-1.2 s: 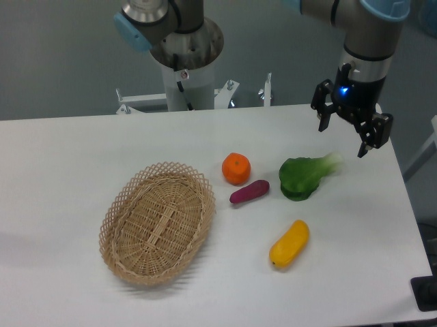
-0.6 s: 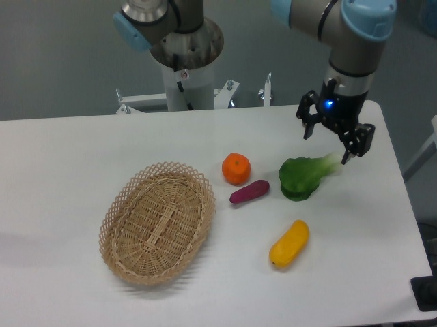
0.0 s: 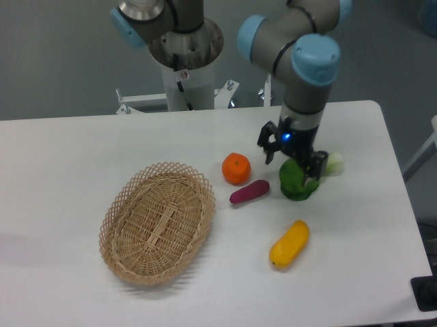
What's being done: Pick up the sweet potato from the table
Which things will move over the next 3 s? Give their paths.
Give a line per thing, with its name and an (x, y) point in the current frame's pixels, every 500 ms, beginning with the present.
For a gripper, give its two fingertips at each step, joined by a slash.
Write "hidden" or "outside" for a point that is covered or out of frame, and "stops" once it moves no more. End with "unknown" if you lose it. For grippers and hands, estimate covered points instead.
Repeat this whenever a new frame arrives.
purple sweet potato: (250, 191) (250, 191) (250, 191) (250, 191) (250, 192) (261, 198) (284, 197)
gripper: (304, 181)/(271, 161) (273, 200)/(241, 182) (255, 207)/(228, 186) (250, 206)/(226, 184) (250, 202)/(238, 192) (254, 206)/(247, 201) (281, 212)/(272, 206)

